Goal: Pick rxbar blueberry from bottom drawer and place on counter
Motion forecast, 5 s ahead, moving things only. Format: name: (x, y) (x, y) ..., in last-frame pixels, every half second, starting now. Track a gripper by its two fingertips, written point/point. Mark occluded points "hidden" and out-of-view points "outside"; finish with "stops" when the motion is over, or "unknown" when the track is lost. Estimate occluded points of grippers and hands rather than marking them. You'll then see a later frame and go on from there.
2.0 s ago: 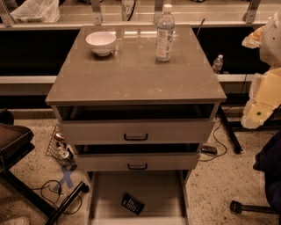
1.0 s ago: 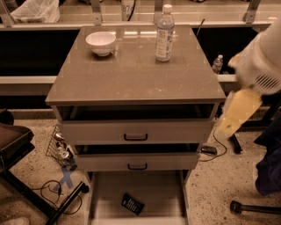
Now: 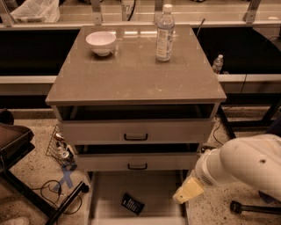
robot gripper: (175, 200)/(202, 155) (174, 194)/(205, 147) (167, 192)/(202, 147) (161, 198)/(193, 157) (159, 199)/(190, 161) (159, 196)/(189, 162) (159, 194)/(188, 163) (158, 200)/(185, 167) (151, 213)/(173, 177) (146, 223)/(167, 188) (139, 223)/(160, 189)

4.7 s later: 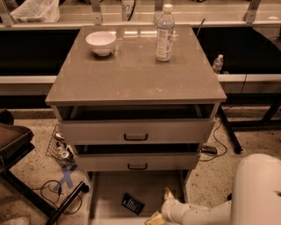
robot gripper: (145, 223)/(167, 188) (136, 223)/(157, 189) (131, 223)/(151, 190) (127, 222)/(148, 190) (125, 222)/(145, 191) (122, 221)/(142, 191) (122, 219)/(141, 192) (124, 214)/(139, 193) (128, 207)/(134, 196) (128, 207)/(134, 196) (128, 204)/(134, 192)

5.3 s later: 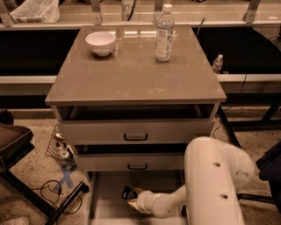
dark blue rxbar blueberry: (133, 197) (132, 194) (135, 200) (137, 204) (136, 201) (136, 184) (133, 152) (125, 123) (131, 110) (136, 103) (138, 108)
robot gripper: (128, 201)/(134, 189) (126, 198)/(133, 185) (128, 206)/(135, 191) (130, 211)/(138, 195) (130, 208)/(137, 192) (129, 191)/(137, 176) (125, 158)/(134, 144) (117, 128)/(127, 114) (123, 115)/(132, 102) (127, 108)/(136, 95) (130, 113)/(139, 99)

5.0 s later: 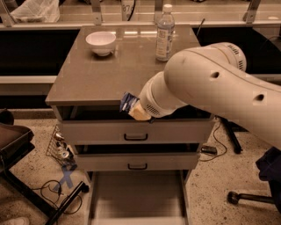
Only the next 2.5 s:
dark blue rxbar blueberry: (138, 108) (144, 88) (151, 71) (156, 63) (154, 69) (153, 75)
robot gripper: (130, 113)/(139, 99) (137, 92)/(144, 81) (144, 74)/(150, 65) (148, 65)/(155, 54) (146, 67)/(155, 54) (143, 68)/(154, 54)

